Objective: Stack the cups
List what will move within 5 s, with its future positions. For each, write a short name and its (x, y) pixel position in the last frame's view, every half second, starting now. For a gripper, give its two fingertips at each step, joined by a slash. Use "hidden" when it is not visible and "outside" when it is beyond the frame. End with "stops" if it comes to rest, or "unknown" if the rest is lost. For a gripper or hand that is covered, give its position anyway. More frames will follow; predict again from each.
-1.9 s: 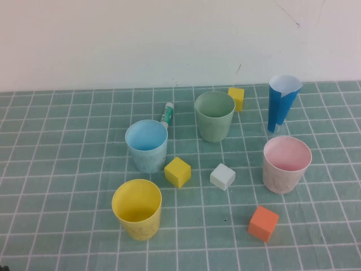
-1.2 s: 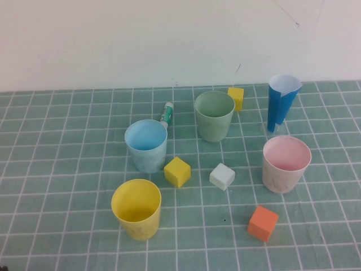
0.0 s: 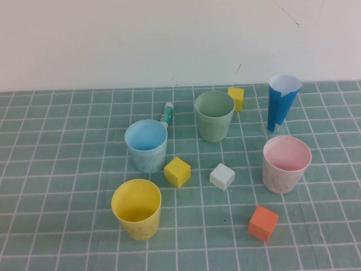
yellow cup: (136, 209) (136, 209) (136, 209) (136, 209) (136, 209) (136, 209) (143, 183) (146, 143) (144, 139) stops
robot's left gripper: outside outside outside (66, 173)/(66, 173) (108, 184)/(125, 191) (116, 193)/(128, 197) (132, 160)/(133, 160) (133, 106)/(134, 106) (123, 104)/(136, 110) (70, 59)/(70, 59) (38, 150)/(38, 150)
robot's right gripper: outside outside outside outside outside outside outside outside outside outside (300, 162)/(308, 139)

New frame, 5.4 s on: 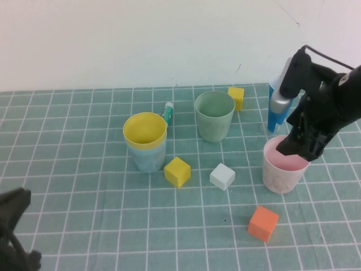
pink cup: (286, 164) (256, 152) (230, 138) (222, 114) (215, 89) (214, 87) (215, 104) (215, 110) stops
robot's left gripper: (25, 193)/(25, 193) (32, 200)/(32, 200) (34, 197)/(34, 197) (34, 197)/(34, 197) (34, 197)/(34, 197) (34, 197)/(34, 197) (34, 197)/(34, 197) (34, 197)/(34, 197) (34, 196)/(34, 196) (22, 186)/(22, 186) (21, 186)/(21, 186)
robot's right gripper: (280, 150)/(289, 126) (278, 153)/(281, 146) (224, 114)/(225, 112) (213, 64)/(214, 63) (215, 67)/(216, 65) (221, 73)/(222, 72) (219, 76)/(225, 69) (224, 23)/(231, 12) outside outside outside

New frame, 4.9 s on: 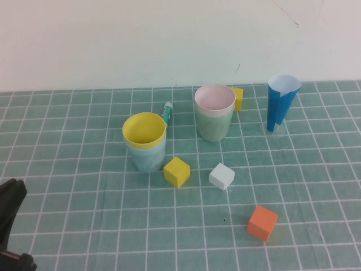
robot's left gripper: (21, 186)/(21, 186) (29, 202)/(29, 202) (30, 208)/(30, 208) (3, 216)/(3, 217) outside outside stops

